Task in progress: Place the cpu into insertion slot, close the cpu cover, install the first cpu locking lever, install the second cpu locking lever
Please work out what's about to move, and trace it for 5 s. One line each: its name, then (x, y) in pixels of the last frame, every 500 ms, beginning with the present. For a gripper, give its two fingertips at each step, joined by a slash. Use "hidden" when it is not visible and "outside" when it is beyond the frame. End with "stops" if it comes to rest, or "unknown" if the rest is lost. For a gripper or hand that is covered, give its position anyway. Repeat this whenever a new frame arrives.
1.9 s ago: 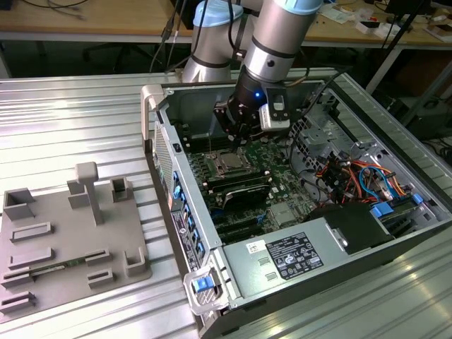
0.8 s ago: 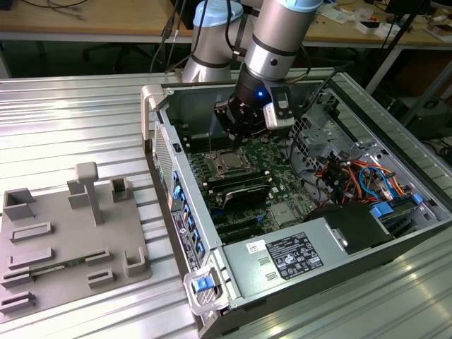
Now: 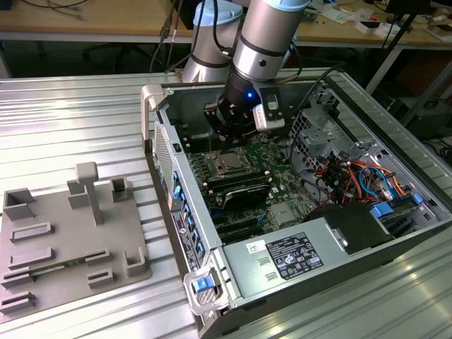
gripper: (228, 146)/(228, 146) (225, 146)/(224, 146) (220, 144)/(220, 144) (218, 143)/(218, 143) (215, 144)/(214, 144) (216, 145)/(216, 145) (213, 147)/(213, 147) stops

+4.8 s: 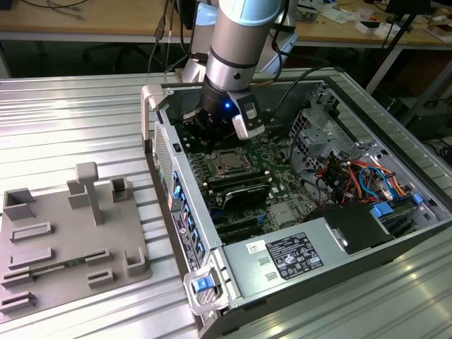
metal CPU locking lever: (210, 145) (210, 145) (210, 145) (210, 145) (210, 145) (213, 146) (215, 146) stops
gripper: (211, 148)/(210, 148) (210, 148)/(210, 148) (209, 146)/(209, 146) (208, 144)/(208, 144) (208, 142)/(208, 143) (213, 141)/(213, 141) (219, 140)/(219, 140) (225, 139)/(225, 139) (231, 138)/(231, 138) stops

